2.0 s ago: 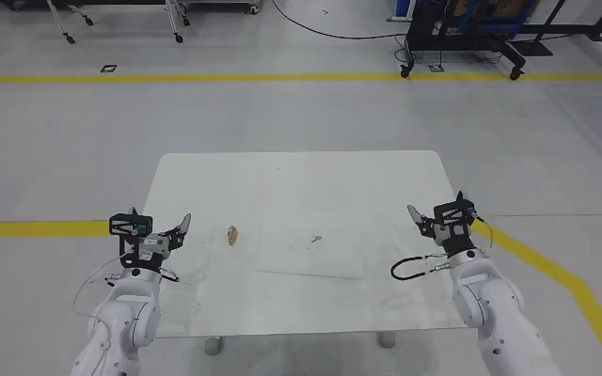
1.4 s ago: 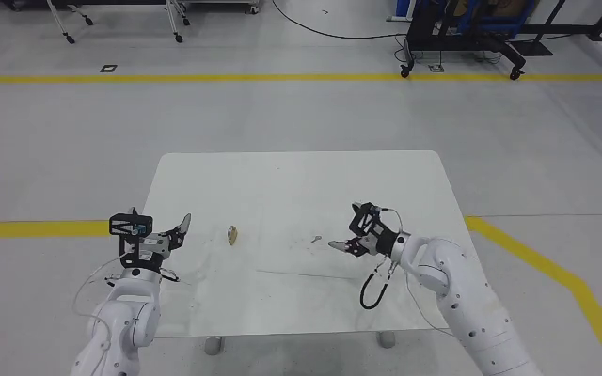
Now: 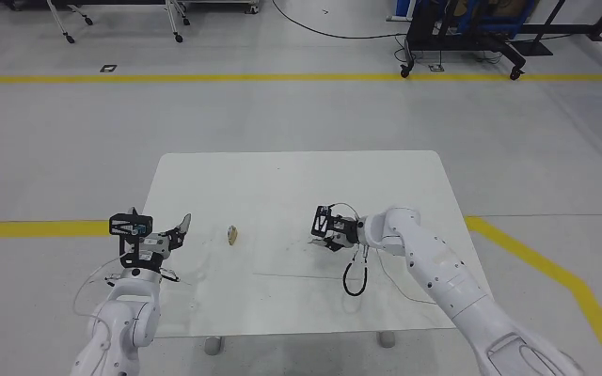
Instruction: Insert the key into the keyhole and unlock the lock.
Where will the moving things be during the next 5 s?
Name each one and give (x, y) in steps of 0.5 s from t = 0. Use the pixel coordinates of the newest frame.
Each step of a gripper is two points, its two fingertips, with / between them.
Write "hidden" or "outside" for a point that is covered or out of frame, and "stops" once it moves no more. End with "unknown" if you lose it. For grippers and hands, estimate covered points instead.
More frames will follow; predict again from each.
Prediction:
small silver key: (314, 240) (314, 240) (314, 239) (318, 229) (331, 212) (329, 214) (319, 212) (308, 215) (302, 215) stops
left gripper: (134, 208)/(189, 214) (134, 208)/(189, 214) (134, 208)/(189, 214) (134, 208)/(189, 214) (134, 208)/(189, 214) (147, 199)/(199, 202) (217, 197)/(246, 201) (270, 205)/(287, 211) (287, 207)/(300, 213) (291, 207)/(299, 212) (293, 209)/(297, 212)
right gripper: (311, 242)/(322, 227) (314, 242)/(320, 234) (316, 241)/(318, 237) (319, 230)/(321, 227) (332, 214)/(335, 211) (331, 216)/(334, 213) (322, 215)/(325, 211) (311, 216)/(312, 210) (305, 216)/(305, 211) stops

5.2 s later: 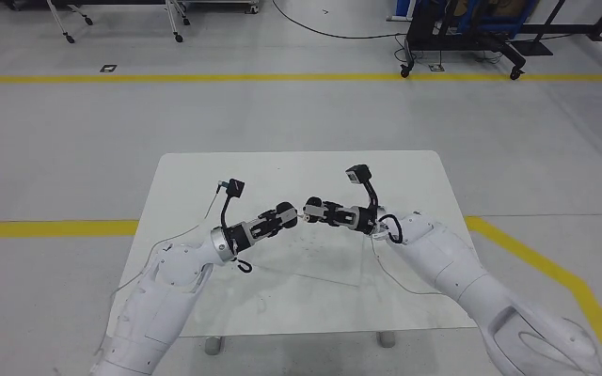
small silver key: (300, 213) (299, 211) (299, 211) (306, 208) (313, 206) (313, 206) (313, 206) (313, 206) (313, 206) (313, 206) (301, 209)
brass padlock: hidden hidden hidden hidden (232, 235) (232, 235) (232, 235) (229, 228) (254, 220) (266, 221) (267, 208)
left gripper: (293, 210)/(296, 212) (290, 205)/(294, 208) (288, 204)/(293, 207) (244, 198)/(267, 212) (199, 193)/(241, 218) (213, 225)/(241, 238) (220, 227)/(234, 231) (226, 221)/(230, 224) (250, 211)/(254, 213) (262, 210)/(265, 212) (261, 199)/(265, 200)
right gripper: (305, 215)/(305, 209) (300, 212)/(301, 211) (300, 212)/(300, 211) (308, 210)/(308, 208) (316, 208)/(316, 206) (316, 208)/(316, 206) (316, 208)/(316, 206) (316, 208)/(316, 206) (316, 208)/(316, 206) (316, 208)/(316, 206) (304, 210)/(304, 208)

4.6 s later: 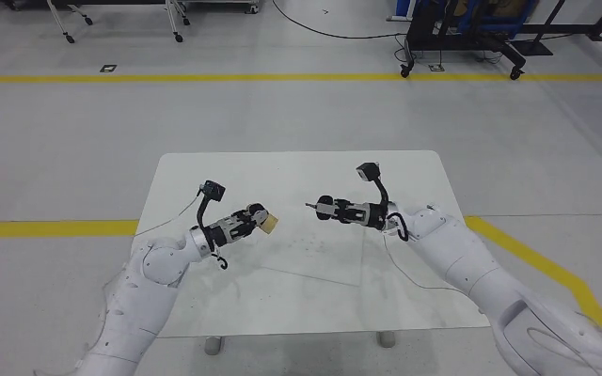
small silver key: (313, 206) (298, 209) (285, 213) (279, 214) (279, 211) (285, 203) (292, 196) (290, 188) (299, 171) (293, 173) (286, 183)
brass padlock: (266, 222) (267, 204) (272, 193) (281, 193) (282, 193) (283, 193) (283, 193) (282, 186) (283, 185) (290, 197) (286, 211)
left gripper: (262, 211)/(266, 213) (261, 196)/(265, 197) (266, 186)/(270, 187) (275, 186)/(279, 186) (276, 187)/(280, 188) (276, 190)/(279, 189) (276, 193)/(278, 191) (279, 195)/(282, 192) (280, 193)/(283, 192) (286, 202)/(290, 205) (284, 197)/(289, 200)
right gripper: (316, 208)/(316, 206) (301, 211)/(301, 209) (288, 214)/(289, 212) (282, 215)/(283, 213) (282, 212)/(283, 210) (288, 204)/(289, 202) (294, 196)/(295, 195) (293, 190)/(293, 188) (302, 174)/(303, 172) (295, 176)/(296, 174) (289, 186)/(291, 184)

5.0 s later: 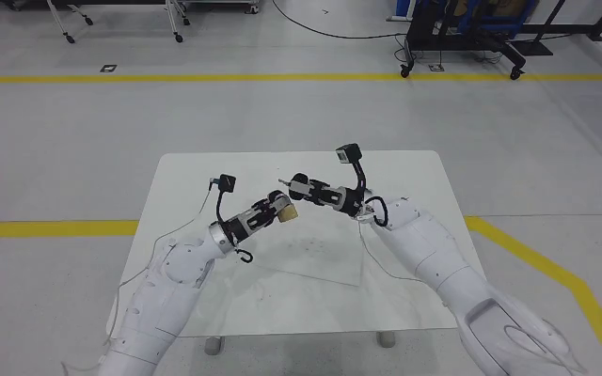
small silver key: (286, 183) (306, 171) (300, 184) (293, 197) (296, 193) stops
brass padlock: (286, 211) (272, 192) (275, 186) (278, 180) (281, 178) (280, 179) (280, 179) (281, 179) (282, 180) stops
left gripper: (284, 197)/(289, 200) (268, 185)/(272, 184) (270, 180)/(274, 179) (273, 174)/(277, 173) (276, 171)/(280, 171) (275, 172)/(279, 171) (275, 173)/(279, 172) (275, 174)/(279, 173) stops
right gripper: (289, 186)/(291, 184) (309, 175)/(309, 173) (302, 187)/(303, 185) (296, 199)/(297, 197) (298, 195)/(299, 193) (298, 191)/(300, 189) (296, 191)/(297, 189) stops

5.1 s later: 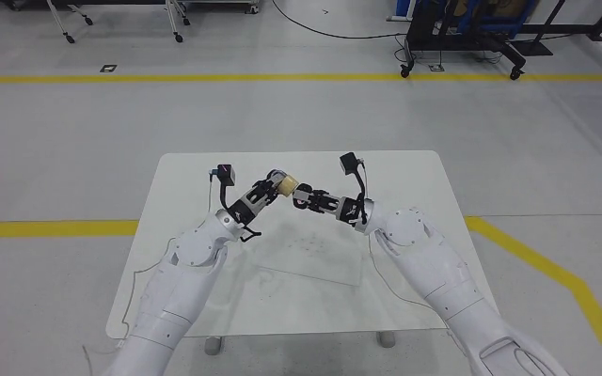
small silver key: (293, 192) (293, 194) (293, 194) (293, 195) (293, 196) (293, 196) (293, 196) (295, 197) (293, 197) (284, 186) (283, 180)
right gripper: (293, 194)/(294, 192) (293, 196)/(294, 194) (293, 195)/(295, 195) (293, 195)/(296, 199) (296, 194)/(298, 199) (296, 199)/(297, 204) (295, 201)/(297, 203) (296, 200)/(297, 201) (295, 196)/(301, 204) (299, 191)/(301, 200) (297, 189)/(297, 192)

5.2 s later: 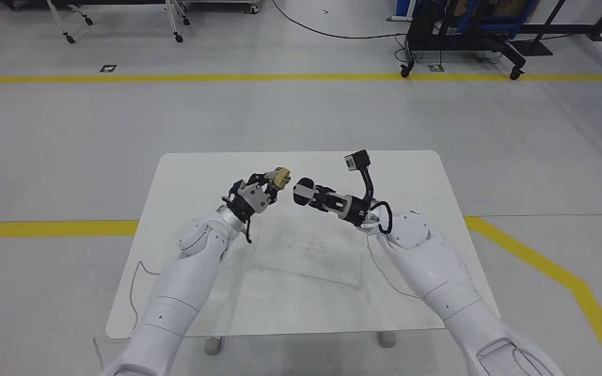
small silver key: (286, 180) (290, 182) (293, 185) (296, 190) (298, 194) (298, 195) (297, 196) (297, 198) stops
brass padlock: (280, 178) (283, 180) (286, 182) (288, 185) (290, 187) (289, 189) (288, 191) (288, 193) stops
left gripper: (275, 174)/(279, 173) (278, 176)/(283, 174) (281, 178)/(285, 175) (282, 178)/(287, 177) (284, 179)/(288, 179) (283, 182)/(287, 181) (283, 184)/(286, 184) (283, 187)/(286, 187) stops
right gripper: (294, 189)/(295, 189) (294, 187)/(295, 187) (295, 187)/(297, 186) (297, 191)/(306, 185) (299, 194)/(315, 182) (301, 191)/(313, 188) (302, 190)/(306, 200) (302, 191)/(301, 206) (299, 196)/(299, 203) (300, 198)/(299, 204) (298, 199)/(296, 210)

